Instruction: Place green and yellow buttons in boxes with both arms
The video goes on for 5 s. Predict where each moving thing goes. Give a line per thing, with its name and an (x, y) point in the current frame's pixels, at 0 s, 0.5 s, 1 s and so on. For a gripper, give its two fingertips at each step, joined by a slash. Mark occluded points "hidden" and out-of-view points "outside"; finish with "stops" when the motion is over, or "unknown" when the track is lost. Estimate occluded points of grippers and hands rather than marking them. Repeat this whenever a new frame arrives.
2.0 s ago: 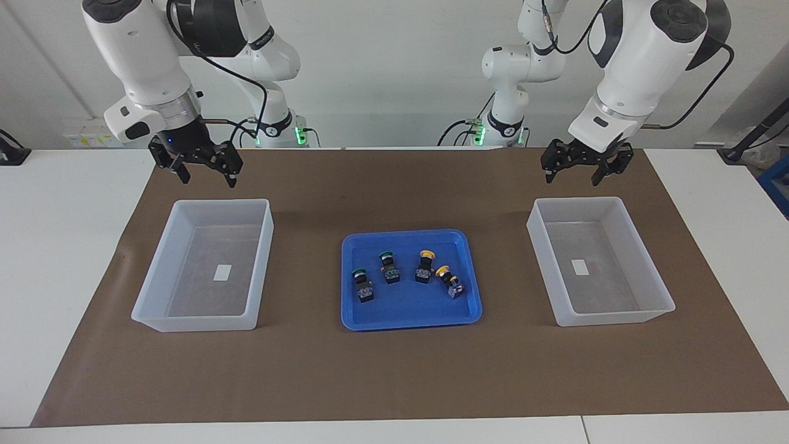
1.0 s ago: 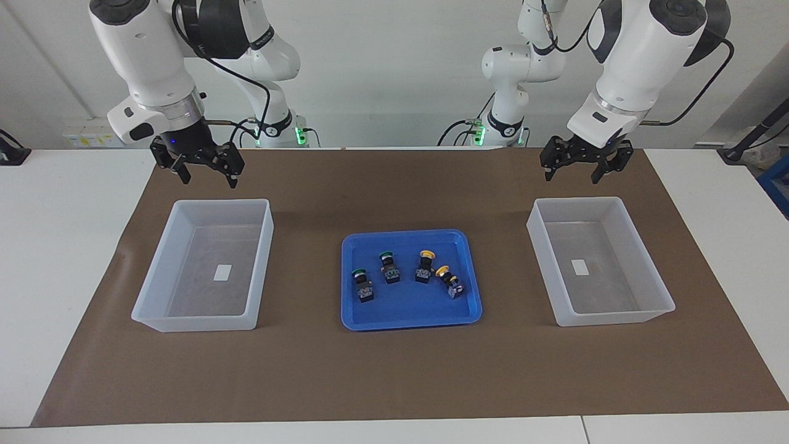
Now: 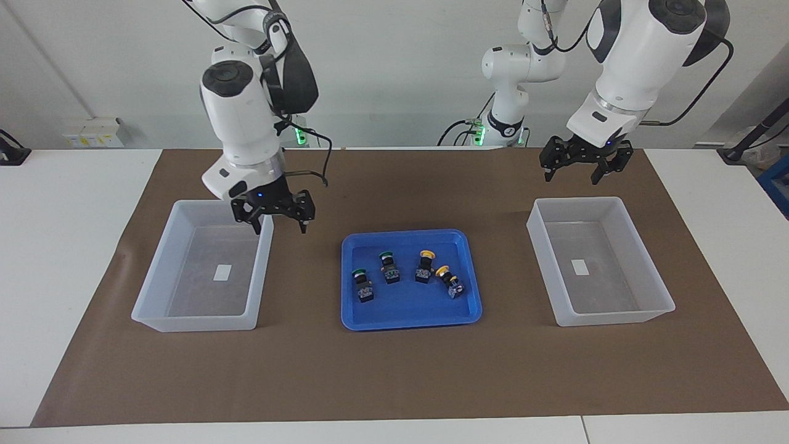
green button: (362, 285) (362, 285) (362, 285) (363, 285) (364, 285) (359, 283) (321, 273) (272, 260) (224, 254) (210, 253) (220, 255)
robot's left gripper: (550, 178)/(593, 181) (550, 179)/(593, 181) (550, 179)/(593, 181) (550, 179)/(593, 181) (530, 189)/(572, 191) (467, 234)/(503, 230) (438, 277)/(467, 269) (436, 291)/(458, 280) (433, 290)/(452, 281) (438, 289)/(446, 284) (438, 289)/(446, 284)
robot's right gripper: (257, 231)/(299, 230) (309, 261)/(348, 256) (338, 282)/(373, 273) (349, 294)/(383, 283) (357, 295)/(380, 288) (357, 295)/(372, 291) (299, 277)/(316, 275) (234, 260)/(251, 261) (213, 259)/(230, 261) (210, 259)/(225, 261) (200, 256)/(234, 259)

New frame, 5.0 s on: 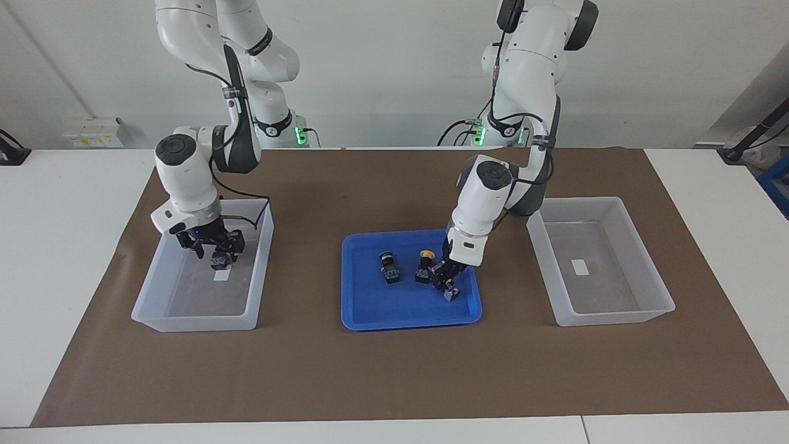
green button: (390, 268) (390, 268) (390, 268) (390, 268) (390, 268) (390, 268) (382, 270) (332, 273) (273, 271) (221, 271) (194, 274)
yellow button: (446, 286) (451, 280) (542, 277) (601, 277) (596, 275) (579, 275) stops
robot's left gripper: (438, 289)/(446, 284) (447, 281)/(457, 276) (532, 272)/(543, 268) (605, 269)/(618, 268) (584, 270)/(596, 270) (569, 274)/(582, 274) (582, 261)/(613, 260) (547, 246)/(580, 245) (461, 259)/(492, 262) (418, 264)/(446, 269) (409, 266)/(432, 271)
robot's right gripper: (202, 257)/(234, 260) (190, 245)/(229, 249) (251, 252)/(291, 249) (323, 270)/(361, 264) (372, 274)/(406, 266) (373, 285)/(396, 278) (377, 285)/(391, 282) (326, 289)/(343, 287) (265, 283)/(283, 283) (208, 283)/(226, 284) (171, 282)/(189, 282)

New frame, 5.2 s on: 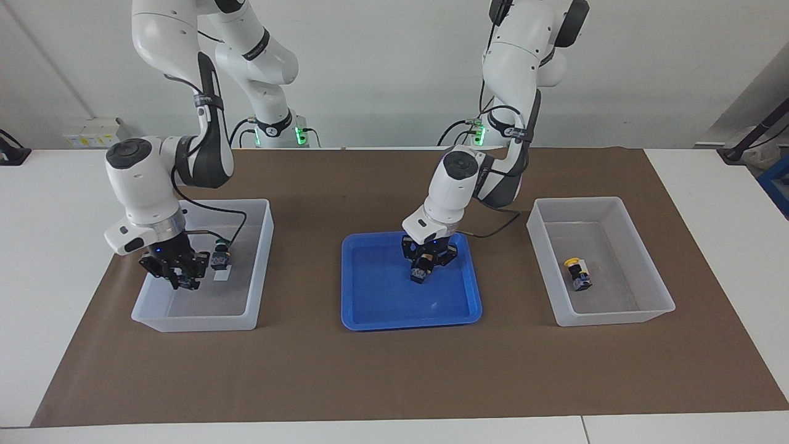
green button: (185, 275) (188, 286) (194, 287) (200, 289) stops
yellow button: (422, 268) (423, 269) (428, 271) (461, 270) (583, 264) (614, 264) (614, 265) (608, 271) stops
robot's left gripper: (412, 268)/(430, 272) (416, 270)/(430, 273) (436, 270)/(452, 272) (508, 259)/(524, 259) (583, 260)/(599, 260) (613, 263)/(629, 261) (605, 265)/(619, 263) (598, 268)/(620, 265) (596, 267)/(629, 263) (589, 248)/(628, 247) (564, 200)/(606, 198)
robot's right gripper: (177, 287)/(195, 287) (181, 301)/(198, 298) (180, 303)/(212, 296) (169, 297)/(212, 292) (185, 260)/(226, 264) (184, 195)/(226, 201) (191, 191)/(233, 197) (190, 192)/(233, 197) (190, 190)/(234, 196) (196, 189)/(240, 194) (196, 186)/(239, 191)

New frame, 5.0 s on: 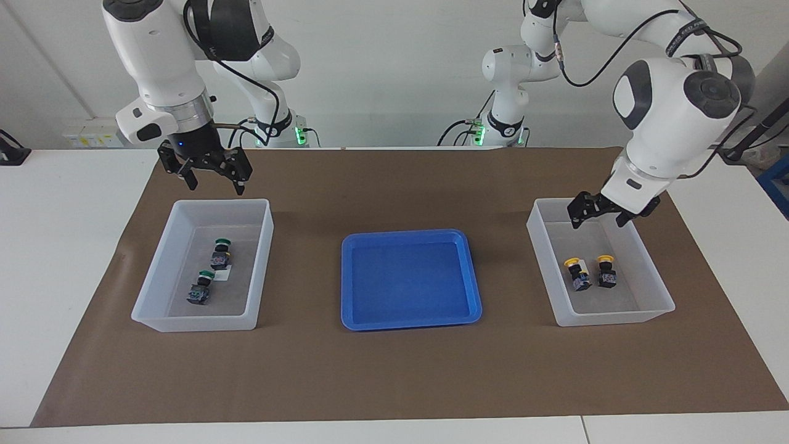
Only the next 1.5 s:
robot's left gripper: (564, 203)/(607, 201) (564, 150)/(610, 148) (550, 172)/(593, 170) (558, 173)/(600, 171)

